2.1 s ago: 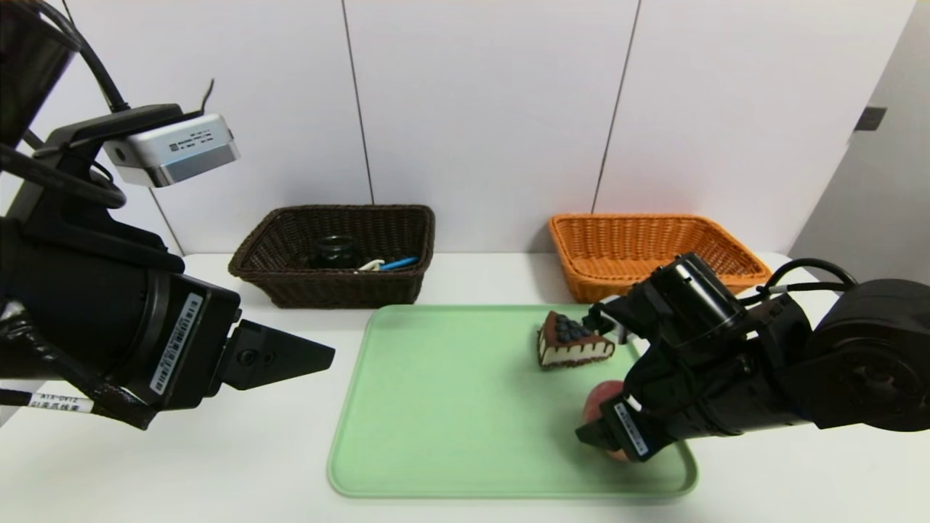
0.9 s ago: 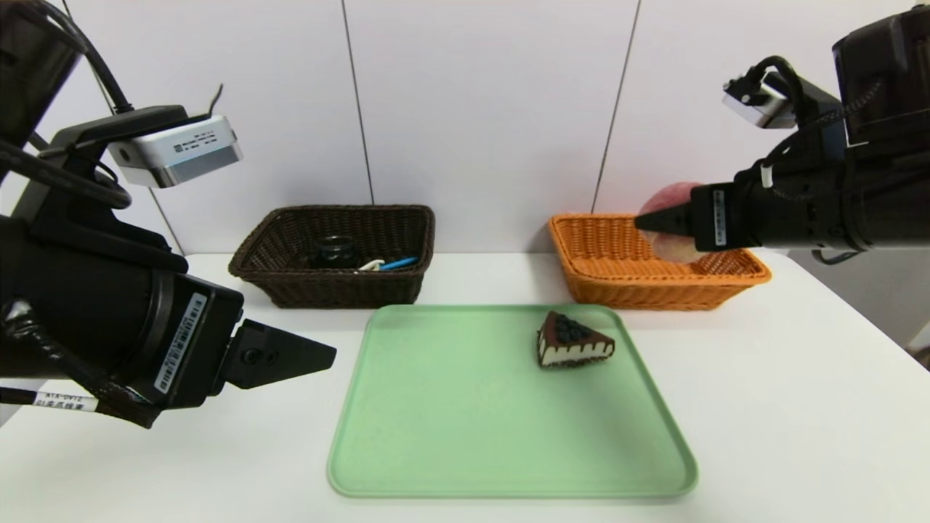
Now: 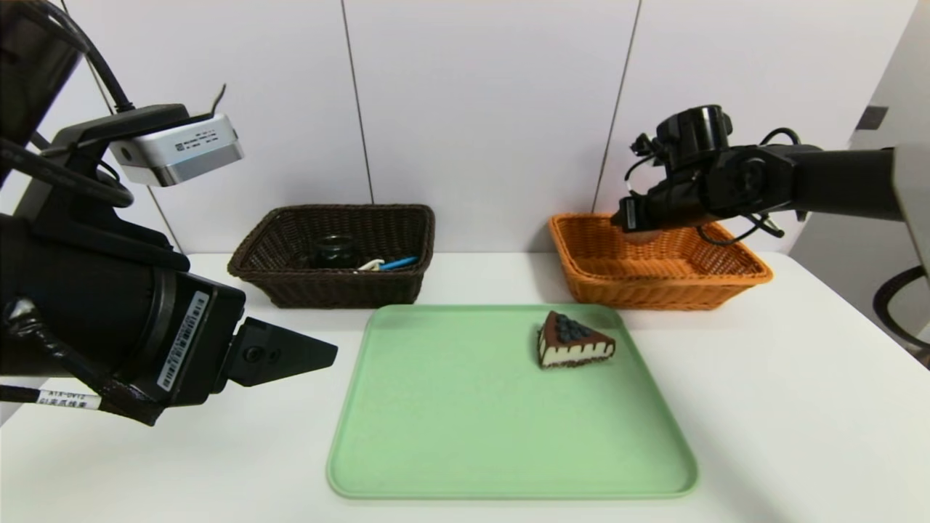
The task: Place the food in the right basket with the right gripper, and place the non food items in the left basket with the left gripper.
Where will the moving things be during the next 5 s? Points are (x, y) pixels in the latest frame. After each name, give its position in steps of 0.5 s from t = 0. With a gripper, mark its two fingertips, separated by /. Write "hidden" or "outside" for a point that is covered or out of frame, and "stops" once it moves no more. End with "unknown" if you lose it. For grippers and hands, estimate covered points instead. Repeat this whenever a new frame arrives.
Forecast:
pink peach: (639, 218) (627, 246) (636, 258) (639, 263) (639, 263) (639, 263) (639, 263) hidden hidden hidden hidden
robot's left gripper: (235, 314)/(329, 349) (232, 318)/(325, 354) (231, 319)/(324, 355) (225, 321)/(319, 358) (228, 315)/(322, 350) (222, 315)/(316, 351) (220, 316)/(314, 352) (220, 320)/(314, 356) (219, 322)/(313, 358) (217, 323)/(311, 360) (214, 326)/(308, 364)
robot's right gripper: (624, 222)/(661, 217) (615, 242)/(660, 235) (623, 215)/(678, 208) (628, 188)/(697, 174) (617, 220)/(687, 196) (593, 323)/(657, 283) (563, 353)/(622, 313) (550, 362)/(606, 323) (540, 357)/(595, 320) (539, 353)/(594, 319) (546, 363)/(599, 330)

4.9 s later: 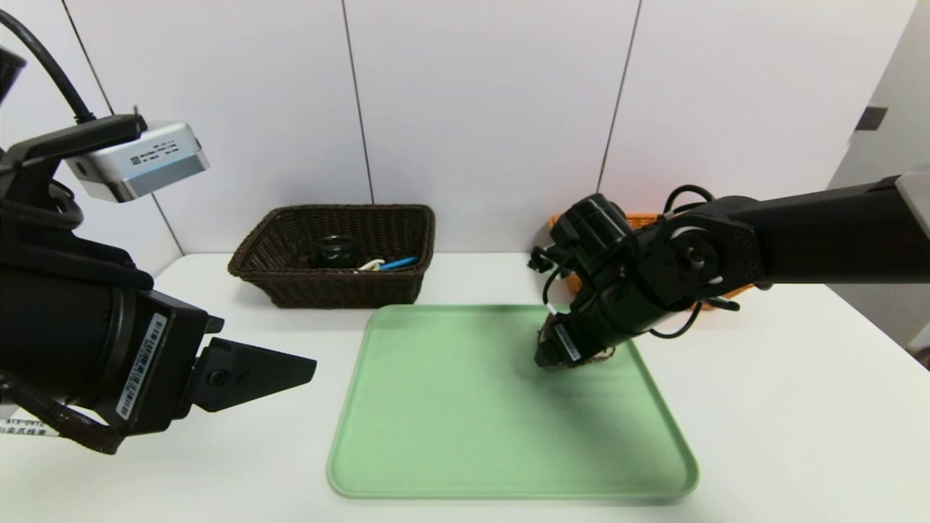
chocolate blueberry cake slice: (573, 341) (573, 341) (573, 328) (574, 313) (598, 254) (629, 214) (673, 219) (693, 229) (684, 251) (677, 261) (677, 261)
robot's left gripper: (214, 326)/(307, 364) (214, 327)/(307, 365) (213, 327)/(307, 365) (213, 327)/(306, 365) (217, 322)/(310, 359) (217, 322)/(310, 358) (217, 322)/(311, 359) (218, 322)/(312, 359) (216, 321)/(309, 357) (187, 313)/(282, 344) (25, 315)/(135, 327)
robot's right gripper: (545, 362)/(599, 329) (542, 363)/(595, 331) (555, 359)/(584, 341) (558, 336)/(583, 321) (568, 260)/(595, 248) (615, 218)/(642, 212) (656, 224)/(683, 220) (670, 235)/(713, 230) (672, 217)/(733, 210) (681, 213)/(752, 205) (710, 231)/(797, 216)

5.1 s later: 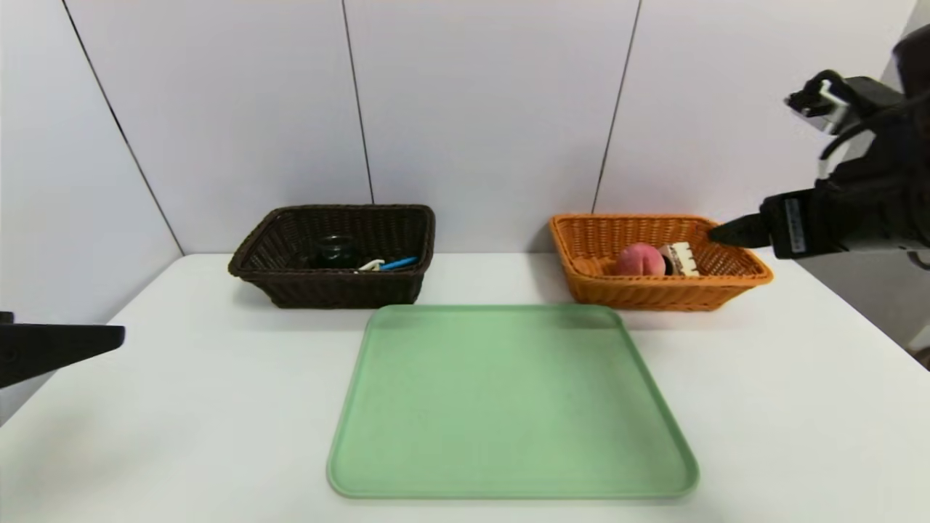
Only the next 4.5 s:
robot's left gripper: outside/(87, 336) outside outside outside outside outside outside outside outside outside
robot's right gripper: (734, 242)/(828, 224) (926, 350)/outside outside outside outside outside outside outside outside outside

